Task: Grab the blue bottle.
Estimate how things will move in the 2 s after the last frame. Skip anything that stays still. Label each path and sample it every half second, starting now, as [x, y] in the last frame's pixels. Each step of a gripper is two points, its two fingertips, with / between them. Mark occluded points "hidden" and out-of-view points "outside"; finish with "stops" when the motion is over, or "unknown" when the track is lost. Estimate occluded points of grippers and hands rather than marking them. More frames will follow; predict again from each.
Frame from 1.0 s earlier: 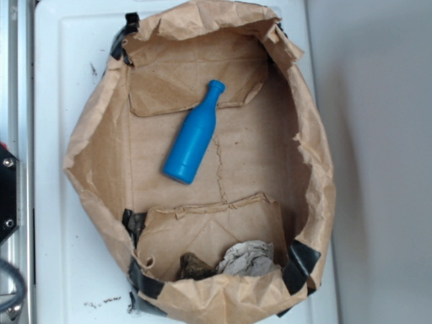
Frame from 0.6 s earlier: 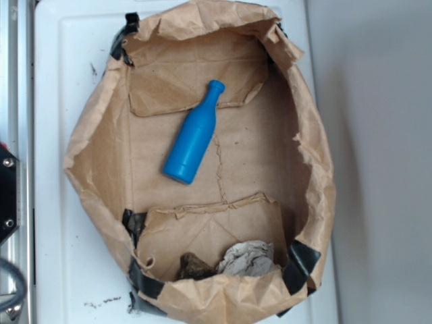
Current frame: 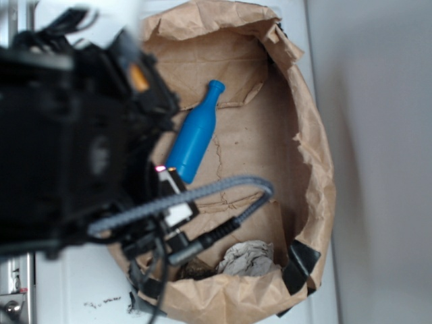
robot's right gripper: [115, 112]/[163, 202] [120, 112]/[167, 202] [180, 114]/[215, 172] [181, 109]/[211, 160] [180, 121]/[210, 166]

